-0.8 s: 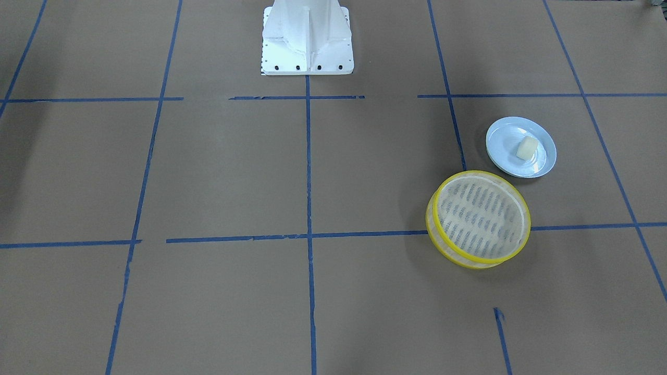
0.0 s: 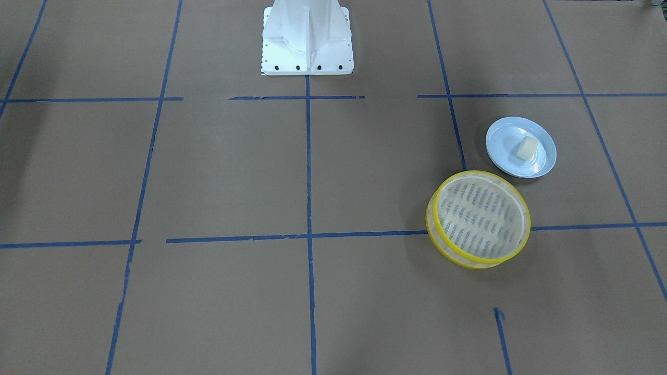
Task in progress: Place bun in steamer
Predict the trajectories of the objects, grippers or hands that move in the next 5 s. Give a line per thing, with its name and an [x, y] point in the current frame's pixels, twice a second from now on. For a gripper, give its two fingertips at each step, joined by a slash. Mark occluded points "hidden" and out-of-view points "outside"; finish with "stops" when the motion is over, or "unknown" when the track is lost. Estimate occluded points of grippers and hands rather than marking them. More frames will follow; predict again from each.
white bun: [527, 148] [527, 148] [527, 148] [527, 148] [527, 148] [527, 148] [526, 148] [526, 148] [520, 158] [510, 177] [499, 197]
robot's left gripper: outside outside [626, 152]/[589, 142] [581, 158]/[545, 149] [553, 156]/[519, 146] [545, 154]/[513, 144] [540, 152]/[513, 144] [533, 150]/[517, 145] [523, 145]/[518, 144] [503, 163]/[498, 162] [489, 197]/[482, 196]

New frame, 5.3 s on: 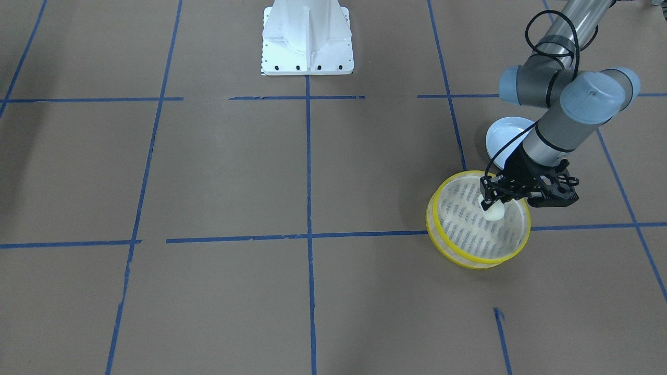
robot's left gripper: [494, 207]/[486, 207] [491, 215]/[482, 215] [486, 214]/[477, 215] [486, 213]/[475, 214] [491, 211]/[470, 213] [529, 205]/[493, 206] [646, 171]/[606, 166] outside outside outside outside

